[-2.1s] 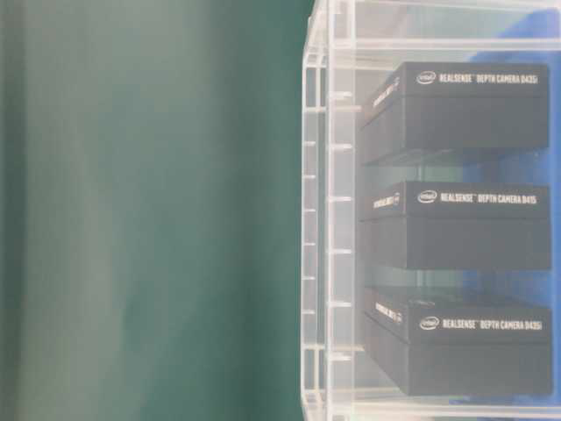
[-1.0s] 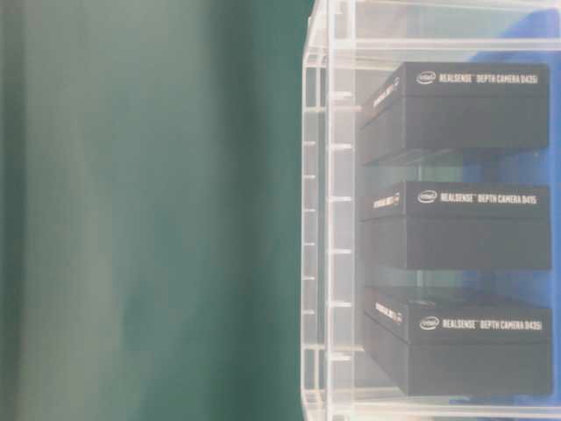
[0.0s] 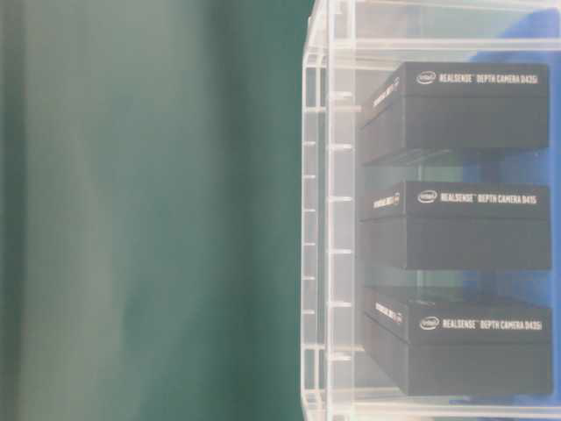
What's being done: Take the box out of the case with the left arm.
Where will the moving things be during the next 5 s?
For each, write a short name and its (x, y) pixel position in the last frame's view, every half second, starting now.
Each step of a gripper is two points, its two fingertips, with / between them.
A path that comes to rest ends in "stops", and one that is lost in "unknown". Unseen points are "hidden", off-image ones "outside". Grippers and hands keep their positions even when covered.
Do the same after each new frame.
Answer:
robot's left gripper: outside outside outside outside outside outside outside outside (206, 405)/(195, 305) (225, 281)/(210, 180) (225, 260)/(211, 158)

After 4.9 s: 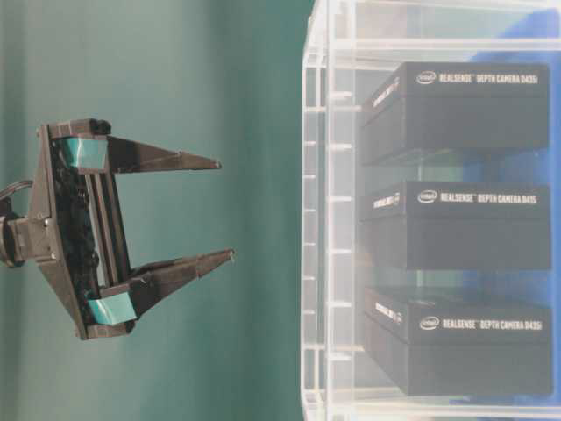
robot's left gripper: (227, 261)/(212, 159) (225, 260)/(211, 157) (226, 259)/(211, 157) (226, 259)/(211, 156) (236, 261)/(223, 159) (310, 272)/(304, 171) (358, 273)/(350, 172) (386, 279)/(379, 179) (408, 288)/(402, 188) (429, 281)/(426, 182) (425, 258)/(421, 195)

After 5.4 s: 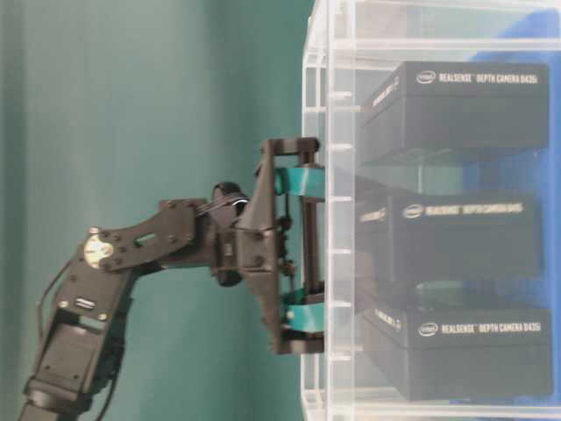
black RealSense D415 box: (446, 236) (326, 207) (194, 211) (135, 229) (134, 231) (134, 231) (128, 226) (110, 219) (97, 228) (121, 270) (183, 304)
robot's left gripper: (409, 273)/(408, 209) (296, 244)/(290, 179) (196, 248)/(189, 183) (143, 263)/(135, 197) (143, 263)/(135, 197) (143, 263)/(135, 197) (143, 264)/(135, 197) (119, 259)/(109, 178) (58, 292)/(44, 175) (35, 316)/(18, 183) (206, 334)/(195, 207)

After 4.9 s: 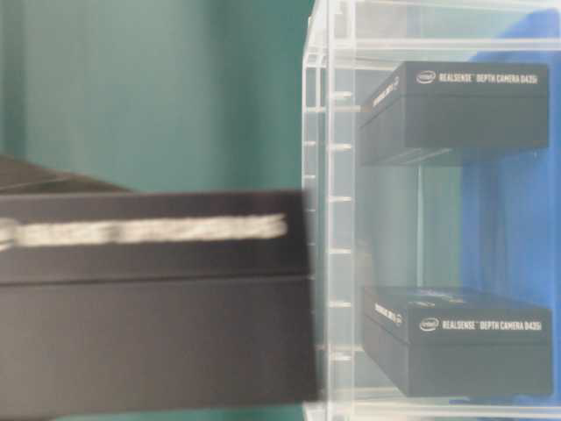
black RealSense D415 box: (140, 303) (379, 307) (537, 322) (552, 314) (557, 290) (558, 285) stops
robot's left gripper: (156, 342)/(147, 214) (432, 356)/(423, 239) outside outside outside outside (433, 317)/(405, 151) (244, 308)/(216, 143) (202, 351)/(182, 187) outside outside

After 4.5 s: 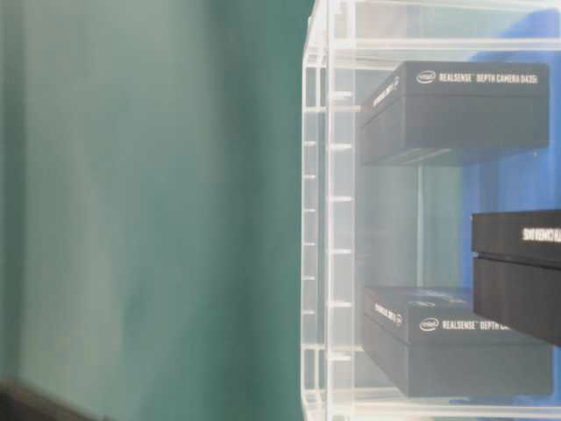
robot's left gripper: outside outside outside outside outside outside/(196, 352) (207, 355)/(199, 258) (206, 364)/(201, 266) (213, 368)/(209, 271) stops

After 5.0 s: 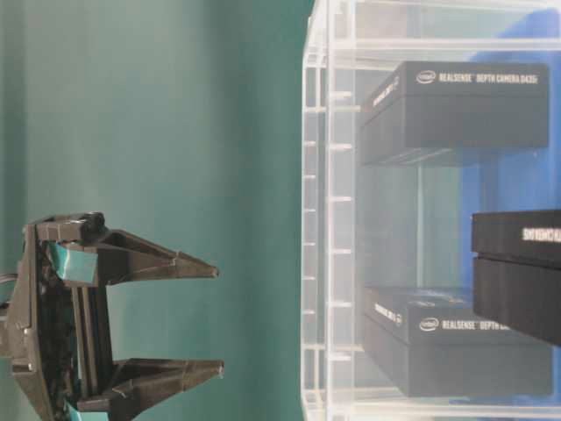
black RealSense D435i box: (458, 342) (458, 342) (458, 342) (458, 342) (458, 342) (457, 343) (457, 345) (366, 326) (252, 329) (162, 337) (162, 338)
robot's left gripper: (214, 368)/(210, 271) (229, 376)/(229, 279) (307, 399)/(305, 301) (367, 385)/(360, 289) (405, 384)/(401, 288) (406, 367)/(401, 302) (402, 371)/(396, 306) (313, 355)/(308, 289) (180, 355)/(173, 288) (127, 363)/(119, 296) (127, 363)/(119, 296)

